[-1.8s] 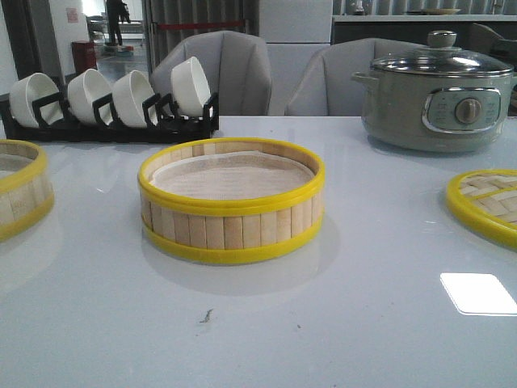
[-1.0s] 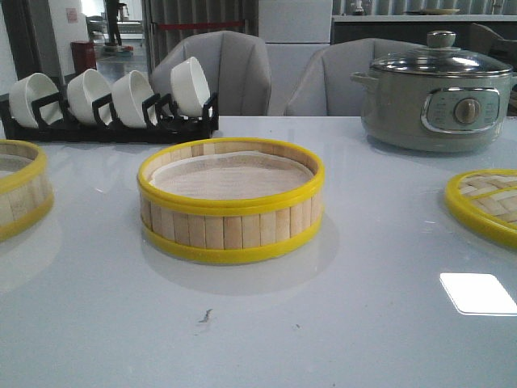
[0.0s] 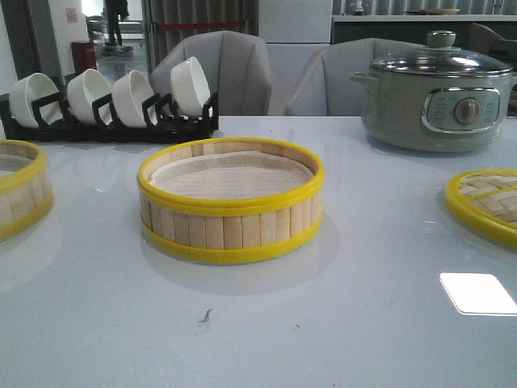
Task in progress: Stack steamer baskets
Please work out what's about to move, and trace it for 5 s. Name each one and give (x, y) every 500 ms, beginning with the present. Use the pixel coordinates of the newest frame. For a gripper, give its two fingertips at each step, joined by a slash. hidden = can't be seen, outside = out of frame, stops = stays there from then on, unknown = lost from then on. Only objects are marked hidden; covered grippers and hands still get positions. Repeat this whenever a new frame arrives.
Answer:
bamboo steamer basket with yellow rims: (16, 189) (16, 189) (16, 189) (16, 189) (16, 189) (17, 186) (42, 134) (124, 98) (218, 132) (222, 150) (226, 150)
left gripper: outside outside (0, 102)/(34, 109) (7, 159)/(54, 170) (9, 179)/(51, 198) (17, 176)/(47, 192) (64, 115)/(92, 130) (177, 76)/(206, 91) (275, 114)/(304, 132) (284, 138)/(312, 156) (289, 140)/(318, 158)

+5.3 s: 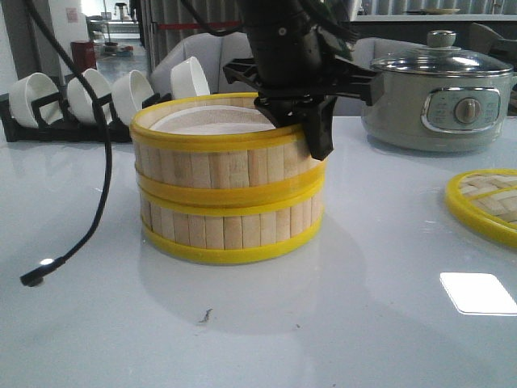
left gripper: (292, 141)/(321, 159) (293, 142)/(325, 160) (294, 142)/(330, 161) (294, 112)/(333, 127) (272, 47)/(304, 55) outside outside outside outside outside outside

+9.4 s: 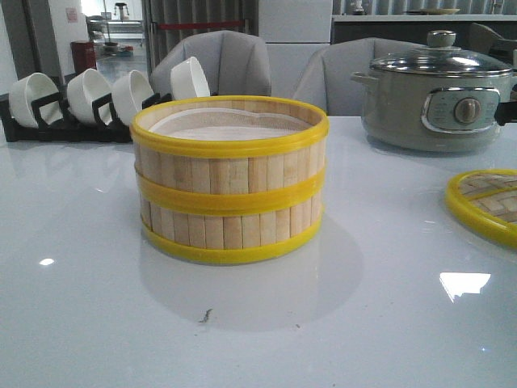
woven steamer lid with yellow rim: (496, 206) (496, 206) (496, 206) (493, 203) (429, 174) (323, 130) (237, 99) (230, 116) stops
right gripper: outside outside outside outside outside outside (229, 62)/(252, 62) (220, 82)/(243, 80) (217, 82)/(244, 80) (214, 72)/(252, 72) (225, 29)/(269, 32)

